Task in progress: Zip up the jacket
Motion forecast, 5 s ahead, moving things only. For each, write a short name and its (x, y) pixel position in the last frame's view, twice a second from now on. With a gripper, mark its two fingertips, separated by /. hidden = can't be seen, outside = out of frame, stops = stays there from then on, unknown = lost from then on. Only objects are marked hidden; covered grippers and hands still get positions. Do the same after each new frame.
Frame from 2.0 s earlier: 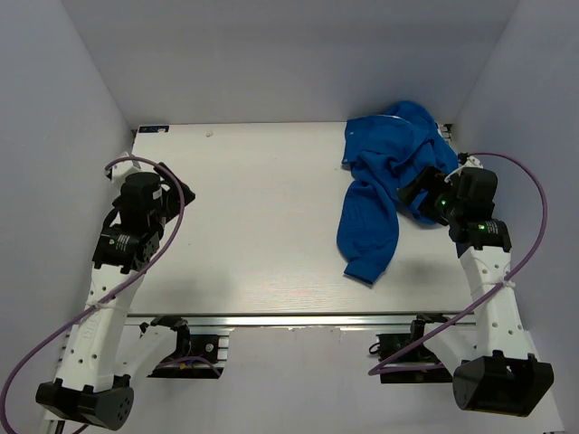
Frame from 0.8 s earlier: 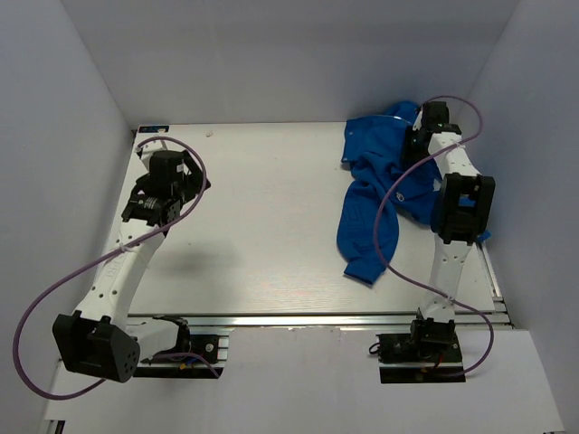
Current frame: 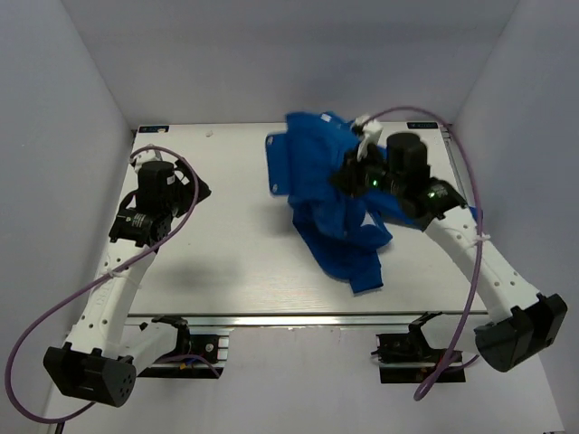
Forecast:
blue jacket with grey lining: (348, 194) (338, 209) (337, 211) (337, 211) (337, 211) (339, 210) (338, 206) (337, 212) (337, 207) (339, 183) (331, 171)
robot's left gripper: (179, 203)/(205, 185) (199, 223)/(223, 207) (228, 193)/(250, 180) (241, 186)/(260, 175) (258, 185)/(258, 185) (252, 170)/(252, 170) (251, 149)/(276, 147) (267, 152)/(289, 157) (281, 156)/(281, 156) (262, 116)/(262, 116) (137, 53)/(137, 53)
robot's right gripper: (328, 179)/(331, 177) (333, 197)/(360, 186) (288, 145)/(312, 137) (279, 172)/(300, 164) (290, 171)/(300, 166) (317, 144)/(317, 144) (353, 137)/(353, 137) (356, 162)/(356, 162) (367, 159)/(367, 159) (402, 136)/(402, 136) (540, 101)/(540, 101)

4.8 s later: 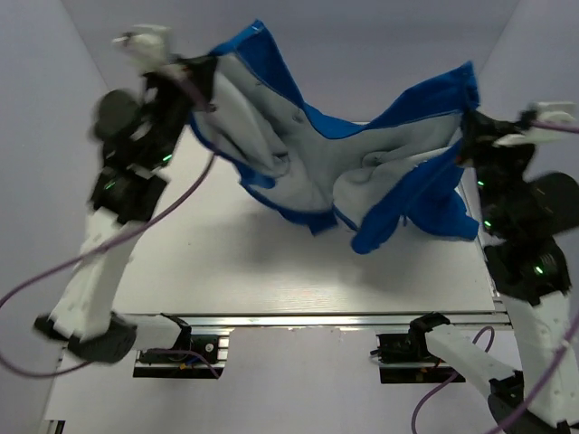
blue jacket with grey lining: (335, 152) (326, 206) (317, 217) (317, 219) (317, 219) (317, 218) (317, 218) (317, 218) (321, 218) (323, 219) (319, 222)
robot's left gripper: (212, 54)/(212, 54) (142, 52)/(142, 52) (233, 74)/(233, 74) (259, 122)/(285, 118) (224, 163)/(254, 158) (178, 239)/(201, 222) (193, 215)/(212, 199) (207, 191)/(207, 191) (223, 155)/(223, 155) (306, 200)/(306, 200) (284, 251)/(306, 263)
robot's right gripper: (469, 108)/(469, 108) (577, 94)/(577, 94) (405, 90)/(405, 90) (322, 133)/(338, 132) (389, 163)/(416, 171) (426, 208)/(446, 227) (427, 211)/(446, 229) (426, 215)/(445, 233) (434, 218)/(434, 218) (431, 191)/(431, 191) (342, 215)/(342, 215)

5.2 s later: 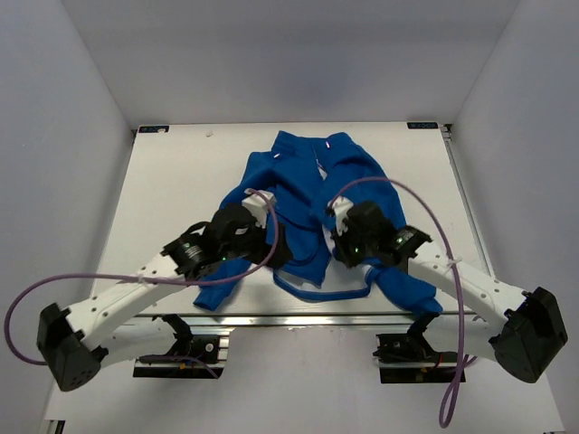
blue jacket with grey lining: (318, 222) (318, 222) (318, 220) (317, 212) (317, 202) (319, 199) stops
robot's left gripper: (265, 244)/(291, 254) (253, 243)/(282, 245) (279, 233)/(305, 234) (267, 234)/(288, 228) (262, 229)/(284, 223) (256, 215)/(278, 212) (239, 224)/(264, 219) stops
robot's right gripper: (336, 257)/(336, 257) (318, 299)/(334, 281) (325, 275)/(348, 266) (342, 260)/(364, 265) (360, 216)/(383, 219) (335, 232)/(357, 225) (318, 259)/(338, 249) (311, 271)/(334, 259) (334, 256)/(356, 251) (334, 257)/(353, 253) (344, 253)/(351, 251)

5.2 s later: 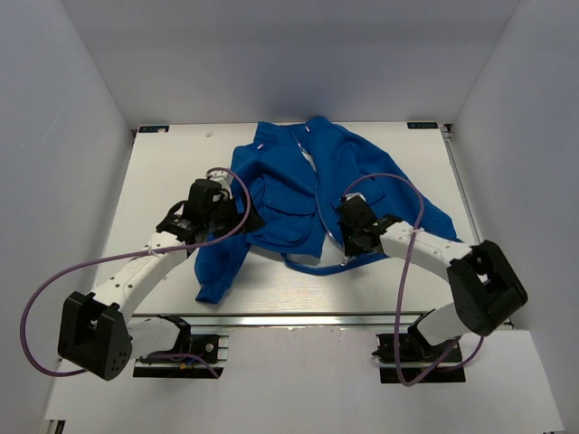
robot's left gripper: (239, 227)/(264, 223) (243, 229)/(267, 225) (298, 241)/(322, 252) (298, 254)/(321, 265) (301, 249)/(326, 259) (296, 247)/(321, 254) (301, 252)/(311, 255) (307, 255)/(309, 255) (306, 236)/(307, 236) (309, 210)/(310, 210) (286, 183)/(287, 182)
robot's right gripper: (347, 250)/(351, 250) (345, 257)/(345, 257) (357, 238)/(357, 238) (360, 242)/(360, 242) (359, 242)/(359, 242) (359, 241)/(359, 241) (360, 241)/(360, 241) (358, 241)/(358, 241) (349, 236)/(349, 236) (339, 209)/(339, 209) (362, 183)/(362, 183)

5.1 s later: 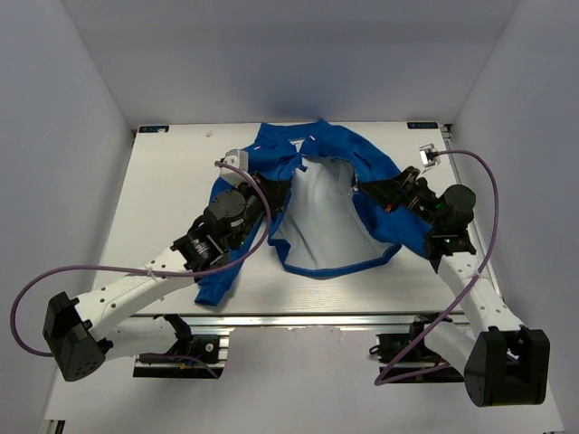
robot's left gripper: (288, 181)/(289, 181) (322, 185)/(323, 185) (324, 171)/(325, 171) (316, 165)/(317, 165) (313, 165)/(314, 165) stops
robot's right gripper: (359, 183)/(359, 183) (339, 182)/(339, 182) (334, 174)/(334, 174) (328, 167)/(328, 167) (325, 166)/(325, 166) (323, 165)/(323, 165) stops

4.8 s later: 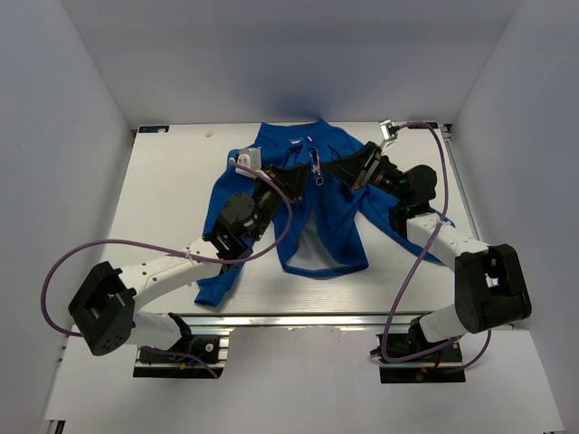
robot's left gripper: (308, 164)/(309, 164) (312, 165)/(313, 165) (313, 165)/(314, 165) (313, 165)/(314, 165) (315, 167)/(316, 167) (316, 168)/(317, 169) (316, 169)/(317, 170) (323, 180)/(326, 181) (327, 192)/(327, 192) (330, 237)/(330, 237) (309, 275)/(328, 287)
robot's right gripper: (320, 164)/(320, 164) (319, 167)/(319, 167) (320, 164)/(320, 164) (320, 163)/(320, 163) (321, 163)/(321, 163) (321, 164)/(321, 164) (322, 163)/(322, 163) (326, 159)/(326, 159) (328, 159)/(328, 159) (380, 199)/(380, 199) (386, 241)/(386, 241)

